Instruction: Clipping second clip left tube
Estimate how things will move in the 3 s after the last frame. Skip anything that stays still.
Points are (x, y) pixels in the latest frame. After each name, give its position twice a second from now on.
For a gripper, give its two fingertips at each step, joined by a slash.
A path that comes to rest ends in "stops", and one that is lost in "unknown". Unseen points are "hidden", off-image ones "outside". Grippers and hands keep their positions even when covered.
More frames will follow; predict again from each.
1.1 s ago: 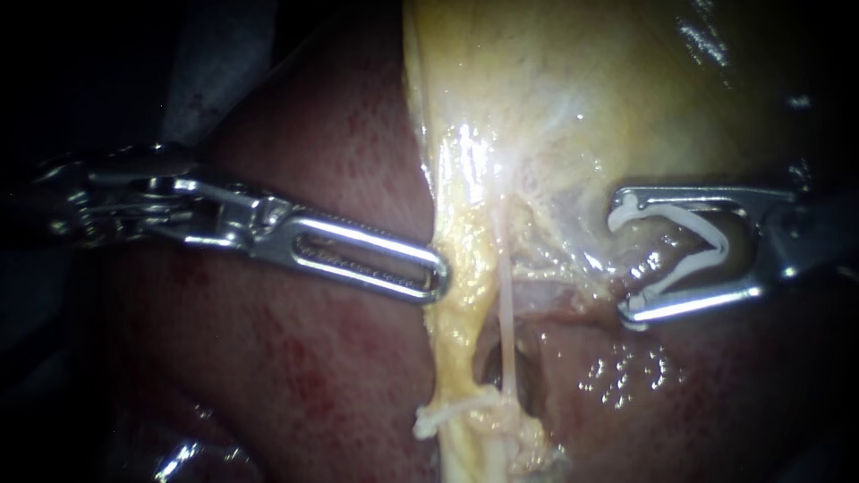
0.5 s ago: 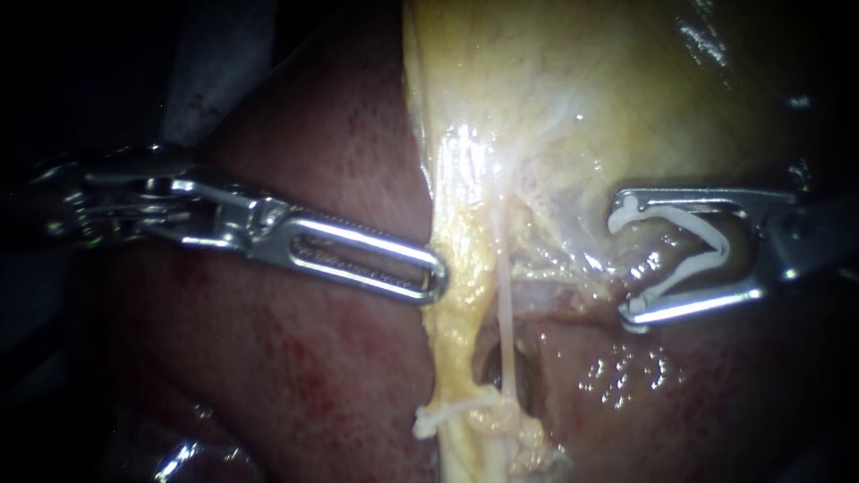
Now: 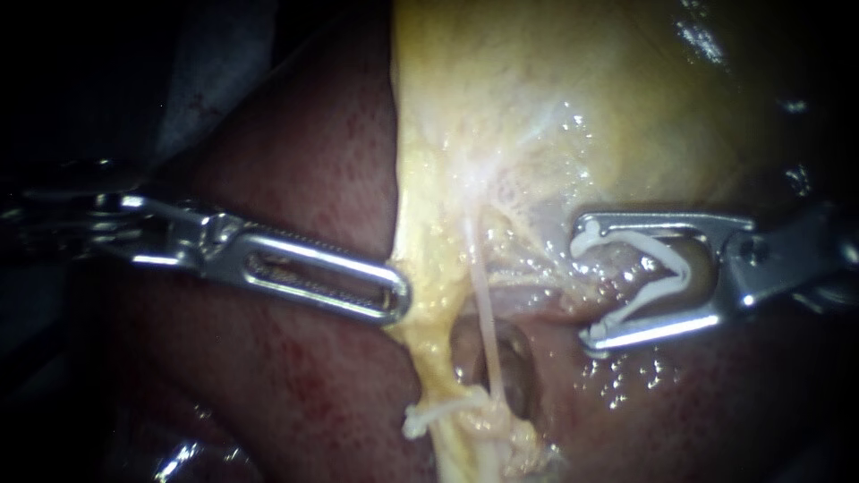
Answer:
white surgical clip: (634, 282) (570, 323) (516, 364) (484, 376) (459, 380) (440, 386) (430, 392)
right gripper: (577, 221)/(588, 349) (515, 267)/(521, 392) (468, 317)/(474, 426) (437, 334)/(443, 437) (409, 342)/(416, 442) (391, 350)/(400, 444) (383, 376)/(387, 431)

